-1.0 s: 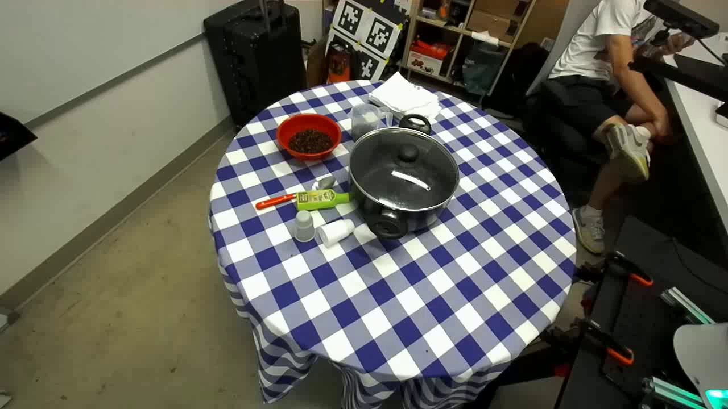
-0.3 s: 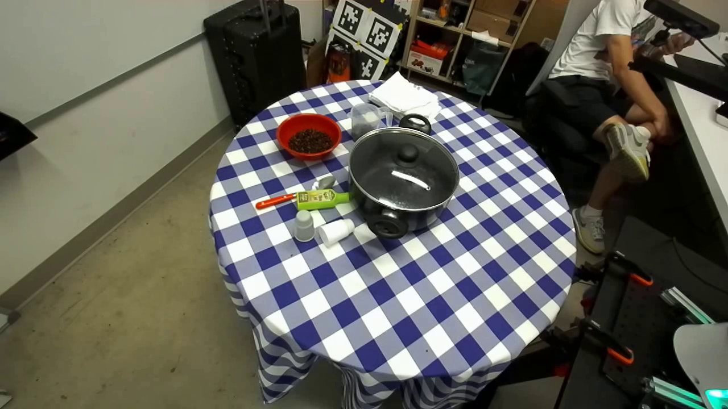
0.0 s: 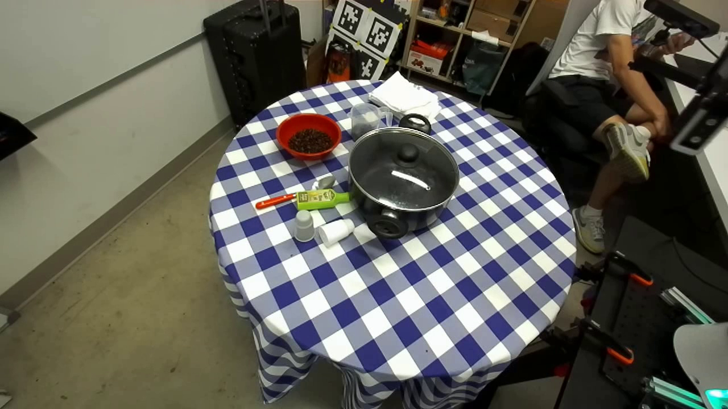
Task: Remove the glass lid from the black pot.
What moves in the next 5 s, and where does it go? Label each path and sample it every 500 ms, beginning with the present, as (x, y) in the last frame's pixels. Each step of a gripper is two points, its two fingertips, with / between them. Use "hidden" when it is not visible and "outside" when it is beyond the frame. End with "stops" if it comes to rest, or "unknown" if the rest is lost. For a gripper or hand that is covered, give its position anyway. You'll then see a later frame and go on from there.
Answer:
glass lid with black knob: (404, 168) (404, 168) (404, 168) (404, 168) (404, 168) (404, 168) (404, 168) (404, 168) (408, 153) (420, 114) (460, 106)
gripper: (683, 130)/(683, 149) (545, 101)/(528, 119) (480, 78)/(457, 95) (442, 90)/(417, 110) (427, 106)/(402, 127) (422, 123)/(398, 145) (422, 140)/(398, 162) (420, 152)/(404, 167) (419, 152)/(406, 162) (425, 118)/(412, 128) (495, 58)/(481, 63)

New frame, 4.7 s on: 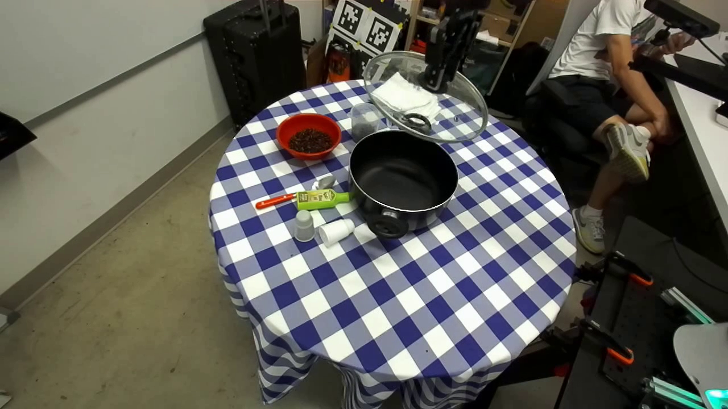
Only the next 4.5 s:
glass lid with black knob: (425, 97) (490, 114) (545, 137) (536, 183) (518, 196) (503, 198) stops
gripper: (446, 81)/(432, 89) (540, 64)/(526, 65) (567, 123)/(552, 124) (556, 174)/(539, 175) (532, 187)/(514, 187) (516, 191)/(499, 190) (515, 186)/(498, 185) (516, 186)/(499, 185) (514, 189)/(496, 188) (517, 185)/(485, 183)

